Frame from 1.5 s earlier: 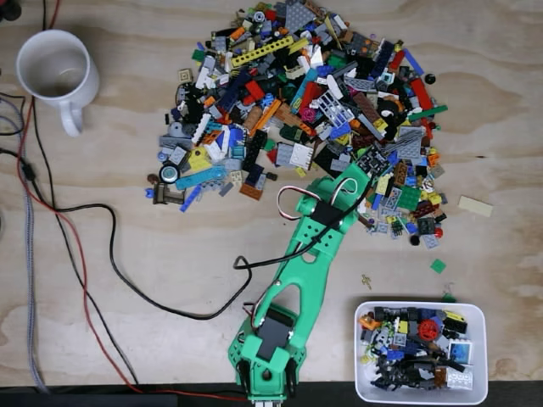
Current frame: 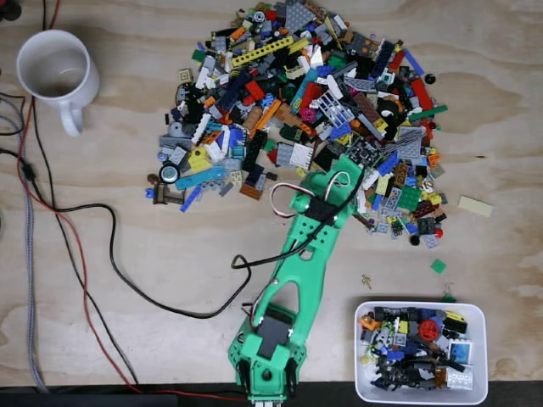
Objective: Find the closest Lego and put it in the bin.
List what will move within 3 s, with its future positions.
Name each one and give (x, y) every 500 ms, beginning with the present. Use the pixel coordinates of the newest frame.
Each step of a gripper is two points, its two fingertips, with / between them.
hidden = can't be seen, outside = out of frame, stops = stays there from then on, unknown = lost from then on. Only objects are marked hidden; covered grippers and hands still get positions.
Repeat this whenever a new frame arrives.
white curved Lego piece: (364, 191) hidden hidden hidden hidden hidden (411, 318)
gripper: (323, 195)/(334, 206) (356, 209)/(366, 221) (355, 209)/(358, 211) (354, 193)/(357, 196) (407, 274)/(407, 279) (403, 319)/(403, 329) (392, 265)/(396, 279)

